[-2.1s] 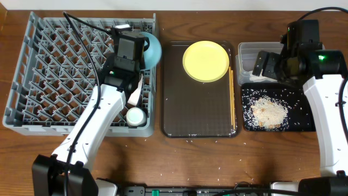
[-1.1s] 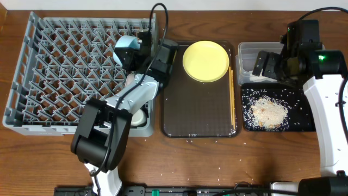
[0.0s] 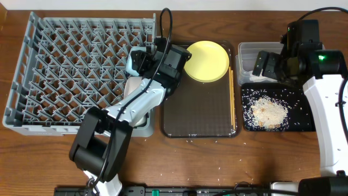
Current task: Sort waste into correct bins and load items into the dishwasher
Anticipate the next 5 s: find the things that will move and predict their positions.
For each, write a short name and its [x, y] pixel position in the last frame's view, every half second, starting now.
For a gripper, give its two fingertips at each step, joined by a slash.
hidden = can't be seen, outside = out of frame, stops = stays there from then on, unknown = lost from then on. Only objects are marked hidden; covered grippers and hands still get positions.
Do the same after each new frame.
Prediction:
yellow plate: [206, 62] [206, 62] [206, 62] [205, 63] [202, 69] [201, 76] [204, 78] [208, 79] [209, 79] [210, 79] [212, 73]
robot's left gripper: [131, 53]/[145, 57] [157, 50]/[175, 51] [183, 69]/[196, 65] [185, 77]/[195, 73] [180, 85]/[185, 84] [180, 88]/[188, 86] [187, 85]/[188, 85] [180, 63]/[181, 63] [180, 81]/[190, 77] [185, 84]/[196, 80] [190, 82]/[190, 82]

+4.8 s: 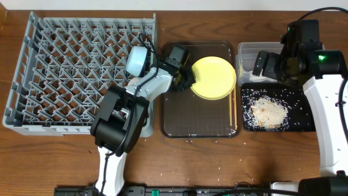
yellow plate: [213, 78] [210, 65] [174, 36] [123, 26] [111, 38] [101, 39] [99, 40] [101, 40] [105, 43] [110, 54] [110, 54]
robot's left gripper: [190, 83]/[191, 82] [185, 75]/[186, 74] [151, 37]/[151, 37] [91, 21]/[92, 21] [79, 26]/[80, 26] [88, 25]/[102, 30] [73, 32]/[88, 31] [71, 50]/[75, 46] [82, 48]/[85, 44] [88, 40]/[91, 37] [155, 53]/[164, 52]

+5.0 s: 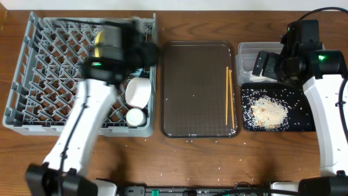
wooden chopstick: [227, 96] [227, 96] [227, 96] [227, 96] [227, 96] [226, 97] [222, 95] [207, 83] [208, 89] [209, 94] [208, 92]
robot's left gripper: [155, 53]/[164, 52] [191, 80]/[201, 80] [207, 89]/[220, 91] [216, 90]/[229, 93] [215, 99]/[227, 103] [220, 101]/[230, 107] [212, 99]/[220, 102] [192, 95]/[200, 96] [210, 96]/[218, 99] [211, 94]/[212, 94] [203, 100]/[204, 100]
robot's right gripper: [256, 67]/[285, 76] [256, 67]/[285, 76] [268, 63]/[295, 75] [311, 61]/[332, 83] stops

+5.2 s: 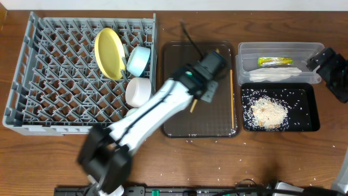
wooden chopstick: [204, 81] [133, 74] [118, 93] [115, 100] [115, 100] [115, 100] [115, 100] [115, 100] [115, 100] [113, 100] [118, 99]
wooden chopstick: [232, 99] [232, 99] [232, 99] [232, 99] [232, 99] [232, 99] [230, 98] [213, 100] [151, 81] [120, 93] [120, 97]
robot's left gripper: [202, 89]/[203, 89] [131, 75]/[132, 75] [107, 95]/[113, 95] [121, 77]/[141, 78] [198, 91]/[216, 94] [217, 94]/[234, 98] [220, 98]/[233, 103] [214, 98]/[215, 99] [154, 76]/[155, 76] [104, 87]/[118, 87] [111, 97]/[136, 95]

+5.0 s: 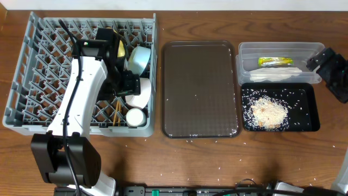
robot's left gripper: [113, 98]/[138, 95] [116, 62]/[141, 63] [86, 82]/[116, 83] [88, 107]/[116, 106] [87, 113]/[114, 111] stops
robot's right gripper: [310, 61]/[331, 83] [310, 61]/[331, 83] [310, 61]/[331, 83] [310, 61]/[331, 83] [310, 61]/[331, 83] [310, 61]/[331, 83] [310, 61]/[331, 83] [285, 58]/[320, 63] [258, 103]/[289, 102] [250, 113]/[279, 109] [252, 112]/[281, 111]

